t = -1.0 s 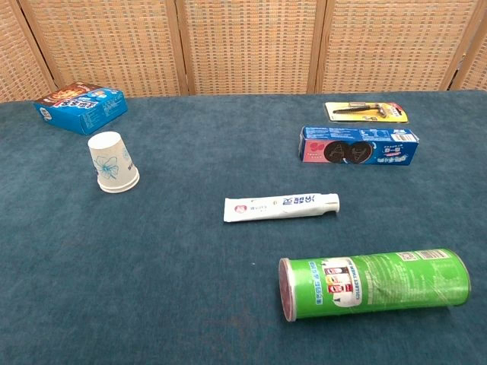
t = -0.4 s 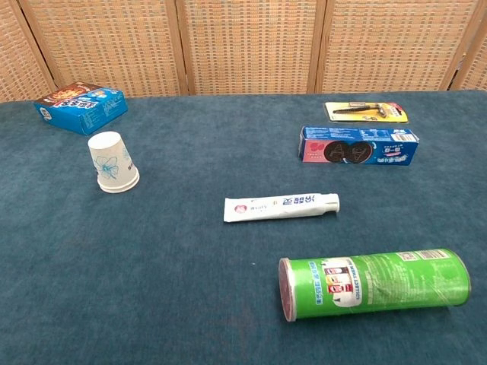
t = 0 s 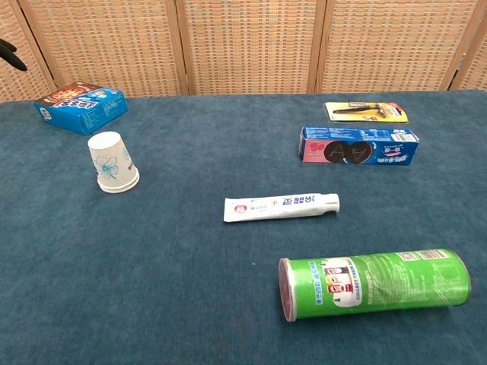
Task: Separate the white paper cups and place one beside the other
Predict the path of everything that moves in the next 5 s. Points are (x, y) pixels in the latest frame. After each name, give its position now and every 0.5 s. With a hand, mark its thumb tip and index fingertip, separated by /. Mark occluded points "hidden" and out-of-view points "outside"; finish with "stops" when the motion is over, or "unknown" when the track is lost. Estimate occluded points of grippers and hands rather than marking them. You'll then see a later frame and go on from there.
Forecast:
white paper cup with blue flower: (113, 162) (113, 162) (113, 162) (113, 162) (113, 162) (113, 161) (112, 157) (101, 127) (76, 113) (47, 131) (63, 152)
five-fingered robot hand: (0, 119)/(25, 69) (54, 139)/(75, 97) (82, 154)/(97, 118) (91, 158)/(105, 125) (95, 157)/(107, 129) (98, 152)/(107, 130) (98, 147)/(107, 126) (84, 117)/(93, 96) (56, 102)/(66, 81) (26, 121)/(36, 101) (44, 141)/(51, 121)

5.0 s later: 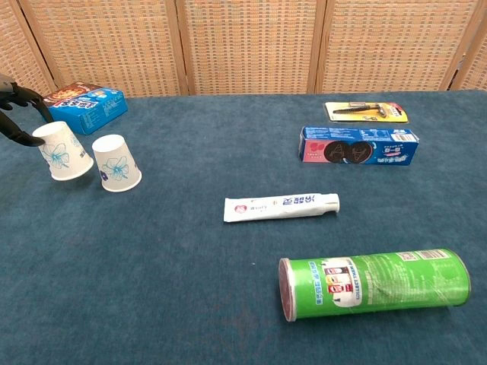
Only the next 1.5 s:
white paper cup with blue flower: (62, 151) (67, 167) stops
five-fingered robot hand: (44, 141)/(52, 122) (40, 141)/(48, 96) outside outside

